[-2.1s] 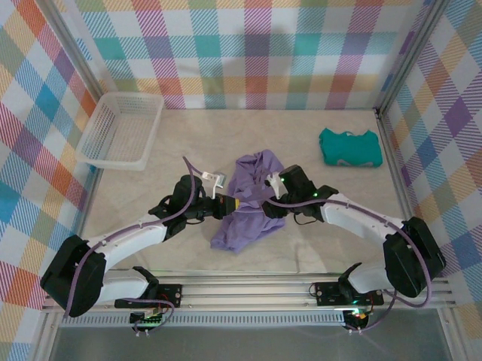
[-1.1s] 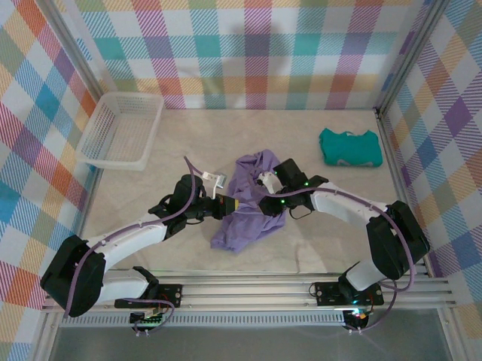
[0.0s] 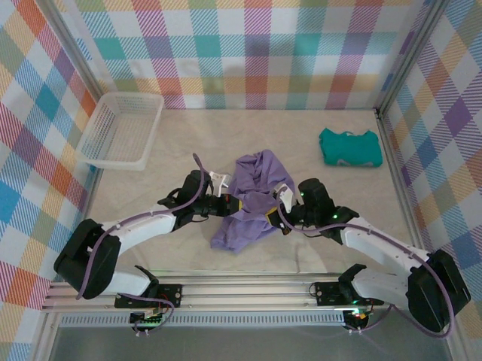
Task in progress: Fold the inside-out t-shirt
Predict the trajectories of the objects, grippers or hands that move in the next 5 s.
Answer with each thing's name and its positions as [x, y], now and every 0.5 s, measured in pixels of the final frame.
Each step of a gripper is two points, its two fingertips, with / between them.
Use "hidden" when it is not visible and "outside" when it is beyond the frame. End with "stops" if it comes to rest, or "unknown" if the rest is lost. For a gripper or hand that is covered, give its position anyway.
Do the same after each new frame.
purple t-shirt: [254, 202] [254, 202] [254, 202] [254, 202] [254, 202] [254, 202] [254, 202] [253, 200] [242, 181] [236, 177] [230, 188]
robot's left gripper: [240, 204]/[241, 204] [237, 199]/[238, 199] [239, 202]/[242, 202] [237, 201]/[247, 202] [237, 199]/[246, 201] [243, 200]/[245, 201] [228, 188]/[228, 188] [211, 183]/[211, 183] [164, 128]/[164, 128] [143, 119]/[143, 119] [147, 130]/[147, 130]
robot's right gripper: [266, 216]/[266, 216] [270, 203]/[270, 203] [273, 203]/[273, 203] [273, 200]/[273, 200] [273, 200]/[273, 200] [273, 201]/[273, 201] [279, 170]/[290, 169] [279, 177]/[283, 176] [317, 122]/[317, 122] [319, 137]/[319, 137] [284, 141]/[291, 143]

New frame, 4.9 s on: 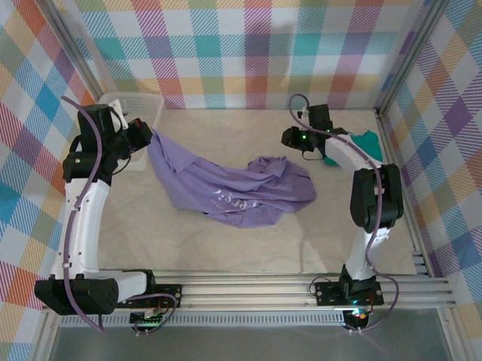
purple t-shirt: [230, 188] [230, 189] [231, 188] [228, 178] [216, 151] [217, 184] [218, 202] [218, 201] [219, 198] [219, 196] [219, 194]
robot's left gripper: [146, 129]/[147, 129] [150, 132]/[151, 132] [151, 131]/[151, 131] [146, 128]/[146, 128] [82, 69]/[83, 69] [141, 169]/[141, 169] [146, 176]/[146, 176] [146, 175]/[146, 175] [138, 149]/[138, 149] [126, 144]/[126, 144] [141, 172]/[141, 172]
robot's right gripper: [284, 139]/[290, 141] [276, 176]/[289, 176] [273, 162]/[281, 161] [295, 138]/[295, 138] [310, 134]/[310, 134] [290, 213]/[296, 214] [284, 202]/[298, 200] [277, 204]/[291, 201] [294, 168]/[295, 168] [296, 203]/[302, 204] [275, 204]/[285, 203]

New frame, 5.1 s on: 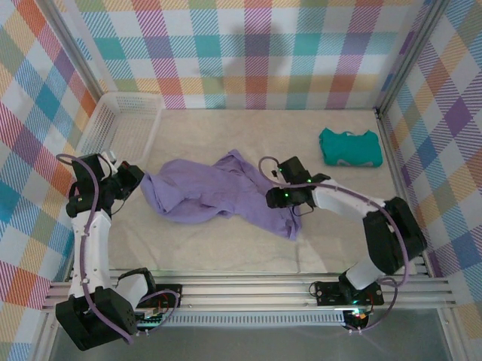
purple t-shirt: [219, 194] [220, 194] [220, 194] [220, 194] [220, 194] [215, 187] [209, 179] [203, 190] [216, 173] [222, 167] [226, 170]
robot's left gripper: [141, 172]/[141, 172] [141, 172]/[142, 172] [142, 172]/[142, 172] [143, 172]/[143, 172] [143, 172]/[143, 172] [143, 170]/[143, 170] [112, 127]/[112, 126] [117, 152]/[117, 152] [125, 152]/[125, 152] [60, 84]/[60, 84] [80, 75]/[80, 75]
robot's right gripper: [271, 200]/[281, 199] [274, 197]/[280, 195] [279, 191]/[286, 189] [276, 195]/[287, 190] [282, 197]/[288, 194] [285, 173]/[285, 173] [306, 151]/[306, 151] [298, 204]/[298, 204] [297, 169]/[297, 169] [373, 95]/[373, 95] [364, 88]/[364, 88]

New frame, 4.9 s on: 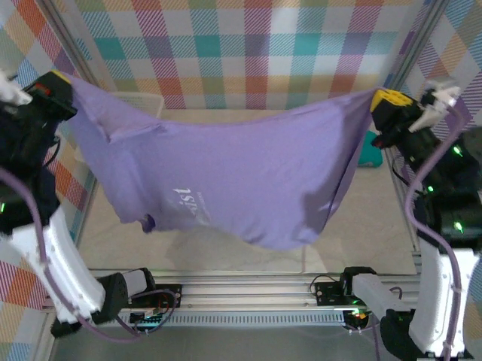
purple t-shirt: [223, 167] [229, 163] [208, 109] [221, 151] [230, 179] [233, 187] stops
robot's left gripper: [59, 73]/[59, 72] [110, 56]/[110, 56] [36, 61]/[36, 61] [17, 43]/[17, 43] [129, 46]/[129, 46] [153, 91]/[166, 85] [255, 170]/[268, 179] [276, 200]/[285, 214] [288, 207]/[295, 223] [284, 211]/[284, 211] [271, 207]/[271, 207]
robot's right gripper: [379, 90]/[379, 90] [340, 77]/[340, 77] [388, 85]/[388, 85] [395, 83]/[395, 83] [334, 66]/[334, 66] [300, 104]/[309, 104] [309, 192]/[321, 195] [308, 195]/[308, 195] [307, 183]/[307, 183] [294, 167]/[299, 170] [291, 190]/[300, 192]

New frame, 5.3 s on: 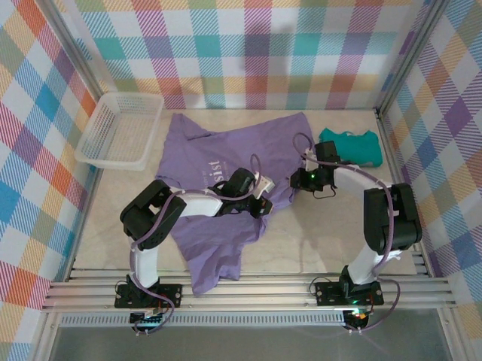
purple t-shirt: [228, 187] [228, 187] [228, 187] [228, 187] [228, 187] [229, 186] [232, 178] [234, 171] stops
robot's left gripper: [272, 207]/[272, 207] [263, 206]/[263, 206] [262, 206]/[262, 206] [263, 206]/[263, 206] [263, 206]/[263, 206] [259, 187]/[267, 190] [210, 193]/[221, 190] [218, 164]/[229, 160] [181, 224]/[195, 220] [181, 244]/[193, 242] [184, 245]/[184, 244]
robot's right gripper: [292, 184]/[295, 184] [285, 167]/[286, 167] [287, 173]/[296, 174] [285, 186]/[295, 182] [286, 181]/[288, 180] [305, 163]/[305, 163] [303, 165]/[303, 165] [311, 158]/[311, 158] [307, 170]/[307, 170] stops

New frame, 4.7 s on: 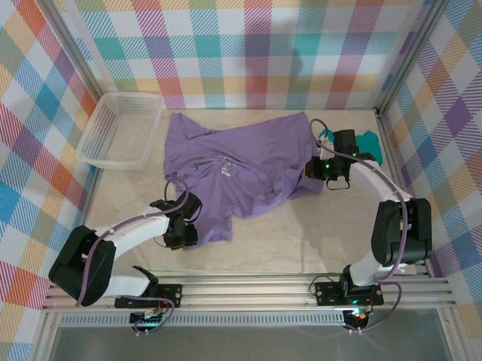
purple t-shirt: [234, 169] [234, 169] [226, 149] [223, 149] [221, 150] [218, 159] [219, 190] [236, 185] stops
robot's left gripper: [183, 246]/[191, 244] [187, 232]/[187, 232] [133, 137]/[133, 137] [87, 110]/[87, 110] [121, 87]/[121, 87] [17, 128]/[17, 128] [37, 58]/[37, 58] [155, 70]/[159, 69] [167, 124]/[179, 120] [185, 182]/[195, 176] [179, 162]/[189, 156]
robot's right gripper: [306, 171]/[306, 171] [307, 169]/[307, 169] [337, 130]/[337, 130] [364, 122]/[364, 122] [351, 100]/[351, 100] [396, 124]/[396, 124] [391, 96]/[391, 96] [323, 83]/[323, 83] [298, 122]/[306, 122] [270, 180]/[277, 181] [278, 148]/[285, 151]

